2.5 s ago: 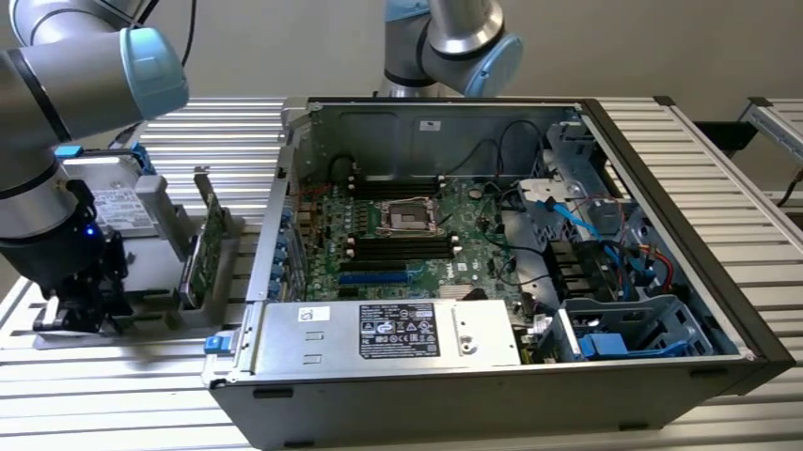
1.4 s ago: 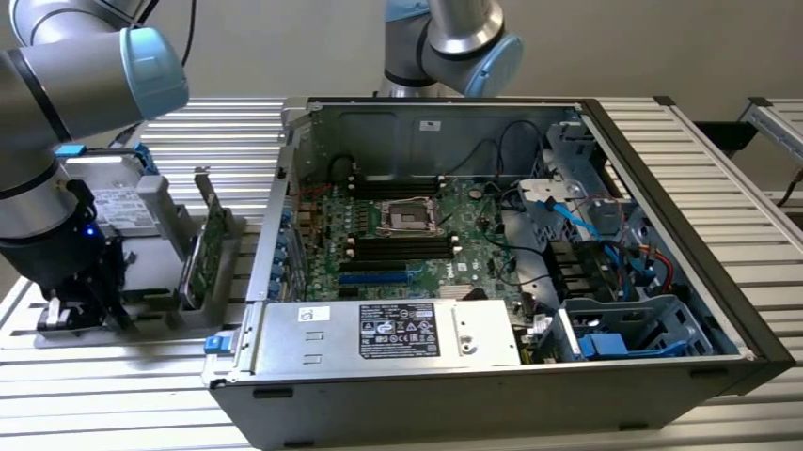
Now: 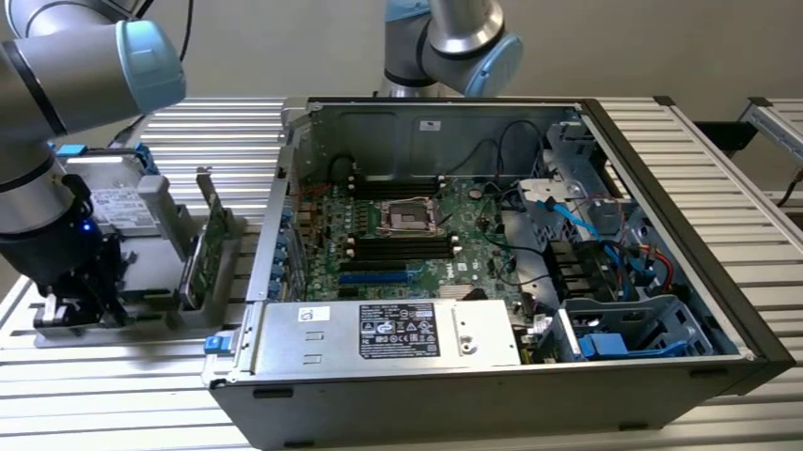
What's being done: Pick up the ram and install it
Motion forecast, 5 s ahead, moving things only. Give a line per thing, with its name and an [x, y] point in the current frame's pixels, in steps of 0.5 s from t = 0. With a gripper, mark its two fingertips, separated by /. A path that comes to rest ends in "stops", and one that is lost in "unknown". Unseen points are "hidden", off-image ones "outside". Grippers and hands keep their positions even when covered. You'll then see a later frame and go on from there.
green RAM stick: [107, 317] [103, 312] [100, 307] [98, 300] [95, 293] [93, 285] [91, 278] [90, 270] [97, 260] [103, 250] [111, 241]
gripper: [115, 319]/[114, 322] [113, 316]/[111, 319] [109, 312]/[107, 315] [103, 305]/[101, 308] [96, 297]/[95, 300] [96, 288]/[94, 291] [101, 279]/[99, 282] [107, 269]/[105, 272] [112, 259]/[111, 262] [118, 249]/[117, 252] [125, 238]/[124, 241]

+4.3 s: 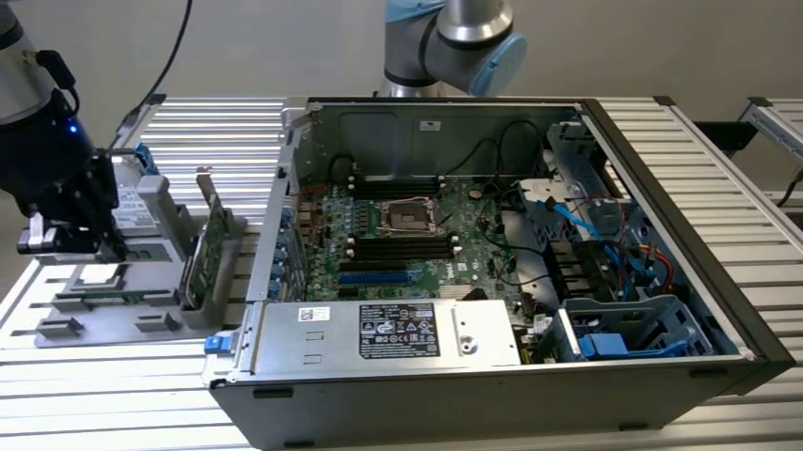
green RAM stick: [100, 254] [108, 245] [115, 235] [123, 225] [135, 212] [149, 197] [167, 187] [189, 180] [211, 173] [233, 166] [255, 162]
gripper: [116, 253]/[114, 256] [122, 242]/[121, 246] [129, 231]/[128, 235] [137, 220]/[136, 223] [149, 208]/[148, 212] [163, 197]/[163, 200] [181, 185]/[181, 189] [201, 175]/[200, 178] [223, 166]/[223, 170] [246, 162]/[246, 166] [270, 161]/[270, 164]

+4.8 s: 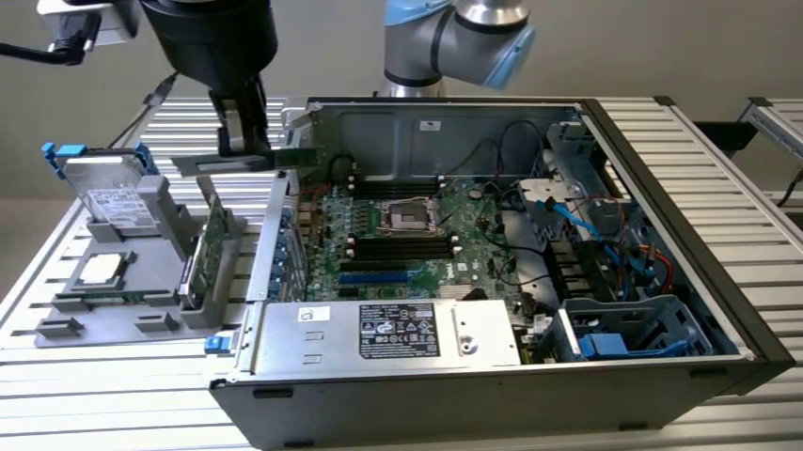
green RAM stick: [246, 162] [268, 162] [290, 163] [309, 168] [328, 174] [346, 179] [357, 181] [368, 180] [378, 178] [385, 176] [392, 174]
gripper: [260, 161]/[260, 164] [284, 160]/[284, 164] [305, 160]/[305, 164] [318, 161]/[319, 165] [352, 169]/[352, 172] [360, 180]/[361, 183] [369, 182]/[370, 185] [381, 181]/[381, 184] [391, 177]/[392, 180] [399, 175]/[400, 178] [407, 174]/[408, 177]

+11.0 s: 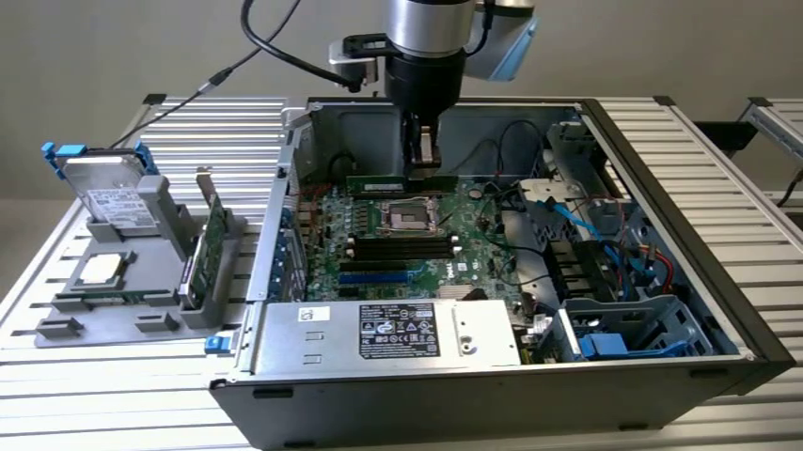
green RAM stick: [401, 185] [401, 192] [402, 196] [403, 202] [404, 207] [406, 213] [406, 217] [406, 222] [405, 227] stops
gripper: [412, 186]/[412, 188] [411, 191]/[412, 194] [411, 197]/[412, 199] [411, 202]/[412, 205] [412, 207]/[412, 210] [414, 212]/[415, 215] [415, 216]/[415, 219] [415, 221]/[415, 224] [414, 226]/[414, 228] stops

